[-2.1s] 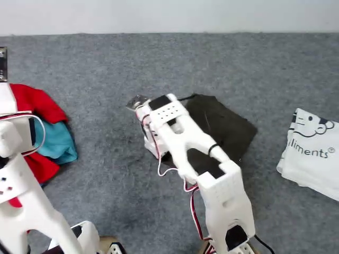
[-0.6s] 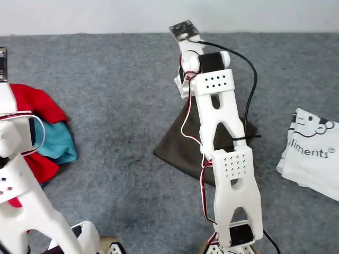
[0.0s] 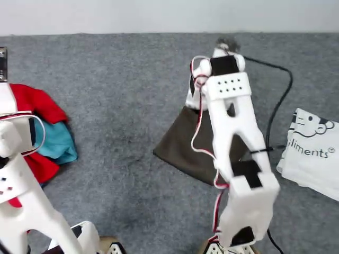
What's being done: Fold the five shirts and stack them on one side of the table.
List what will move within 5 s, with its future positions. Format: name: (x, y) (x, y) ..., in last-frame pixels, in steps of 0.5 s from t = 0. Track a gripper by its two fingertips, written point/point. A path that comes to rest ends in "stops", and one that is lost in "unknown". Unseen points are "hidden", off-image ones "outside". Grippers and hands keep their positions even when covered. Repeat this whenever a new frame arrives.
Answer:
dark olive folded shirt: (207, 139) (207, 139) (207, 139) (215, 140) (266, 139) (304, 138) (314, 150) (317, 155) stops
right gripper: (200, 119)/(221, 120) (207, 130)/(224, 134) (216, 134)/(221, 136) (229, 138)/(234, 139) (279, 130)/(284, 132) (316, 135)/(320, 138) (331, 150)/(336, 153) (329, 150)/(336, 153) (322, 142)/(331, 144) (315, 133)/(327, 135) (297, 128)/(309, 126)

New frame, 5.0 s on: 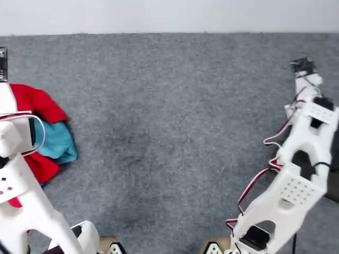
red printed T-shirt: (25, 142) (25, 142) (25, 142) (25, 142) (24, 140) (21, 137) (30, 137) (73, 107) (204, 106) (186, 146) (159, 151)
left gripper: (20, 137)/(36, 135) (20, 137)/(36, 135) (25, 151)/(55, 154) (32, 169)/(45, 170) (26, 170)/(32, 171) (12, 161)/(18, 161) (2, 81)/(6, 83) (70, 2)/(80, 4) (199, 0)/(209, 0) (155, 74)/(160, 79) (95, 100)/(100, 103)
right gripper: (297, 128)/(309, 126) (300, 123)/(313, 122) (284, 151)/(300, 156) (287, 160)/(301, 164) (289, 163)/(301, 167) (289, 163)/(301, 167) (292, 160)/(304, 164) (292, 159)/(305, 163) (289, 166)/(301, 169) (280, 162)/(293, 165) (234, 165)/(245, 161)

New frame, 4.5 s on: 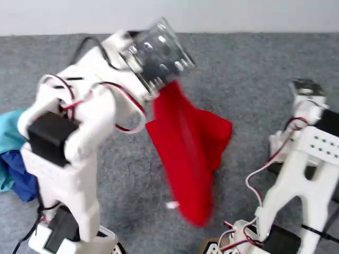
red printed T-shirt: (186, 146) (159, 151) (137, 155) (138, 155) (139, 155) (139, 155) (140, 153) (142, 147) (148, 127) (154, 113) (166, 126)
left gripper: (155, 74)/(160, 79) (95, 100)/(100, 103) (47, 121)/(52, 123) (48, 124)/(52, 126) (48, 126)/(53, 128) (48, 126)/(53, 128) (49, 122)/(53, 124) (50, 113)/(55, 115) (56, 84)/(61, 87) (62, 71)/(67, 74) (87, 118)/(92, 121)
right gripper: (280, 162)/(293, 165) (234, 165)/(245, 161) (193, 171)/(203, 161) (173, 190)/(184, 178) (159, 202)/(169, 190) (162, 196)/(167, 190) (179, 170)/(183, 166) (209, 120)/(213, 116) (245, 72)/(250, 69) (264, 57)/(270, 53) (260, 76)/(265, 72)

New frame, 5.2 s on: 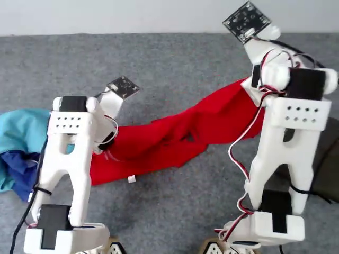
left gripper: (102, 148)/(108, 151) (111, 143)/(122, 149) (123, 136)/(136, 144) (137, 142)/(146, 147) (142, 158)/(149, 161) (141, 157)/(148, 159) (140, 156)/(147, 158) (144, 158)/(151, 160) (146, 162)/(152, 164) (149, 167)/(155, 168) (148, 174)/(152, 175)
right gripper: (255, 88)/(260, 85) (257, 80)/(262, 76) (249, 72)/(254, 68) (239, 68)/(244, 64) (244, 67)/(248, 63) (245, 65)/(250, 61) (246, 62)/(251, 59) stops

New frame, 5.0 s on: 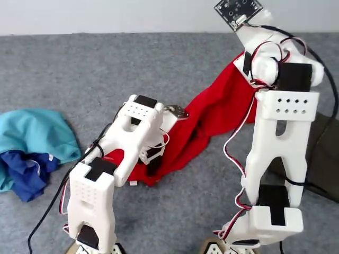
red printed T-shirt: (177, 131) (177, 131) (175, 127) (164, 114) (161, 92) (164, 101) (173, 121) (188, 133) (183, 126) (178, 107) (188, 99)
left gripper: (148, 174)/(152, 175) (147, 175)/(150, 176) (123, 141)/(127, 143) (81, 98)/(86, 101) (36, 47)/(41, 50) (8, 35)/(10, 41) (3, 57)/(5, 63) (9, 84)/(14, 89) (36, 78)/(42, 82) (47, 55)/(52, 61) (17, 39)/(22, 47)
right gripper: (246, 62)/(251, 58) (246, 62)/(251, 58) (259, 60)/(264, 56) (269, 48)/(274, 44) (308, 29)/(313, 22) outside outside outside (300, 40)/(305, 32) (316, 29)/(322, 20) (338, 45)/(338, 29)

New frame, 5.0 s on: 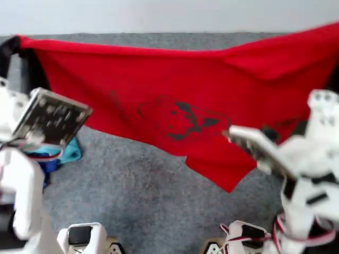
red printed T-shirt: (188, 99) (193, 144) (191, 151) (185, 125) (180, 107) (181, 117) (183, 134) (183, 140) (182, 141) stops
left gripper: (17, 39)/(22, 47) (30, 78)/(34, 86) (84, 92)/(88, 97) (89, 54)/(92, 59) (93, 30)/(96, 34) (95, 64)/(98, 68) (96, 120)/(100, 122) (95, 143)/(99, 144) (89, 152)/(93, 153) (92, 160)/(97, 160) (102, 153)/(108, 154)
right gripper: (338, 45)/(338, 29) (338, 82)/(338, 69) (282, 57)/(287, 49) (267, 29)/(272, 22) (253, 11)/(258, 5) (245, 39)/(250, 34) (246, 102)/(250, 99) (245, 152)/(250, 149) (244, 168)/(250, 165) (243, 176)/(252, 171) (249, 181)/(260, 176)

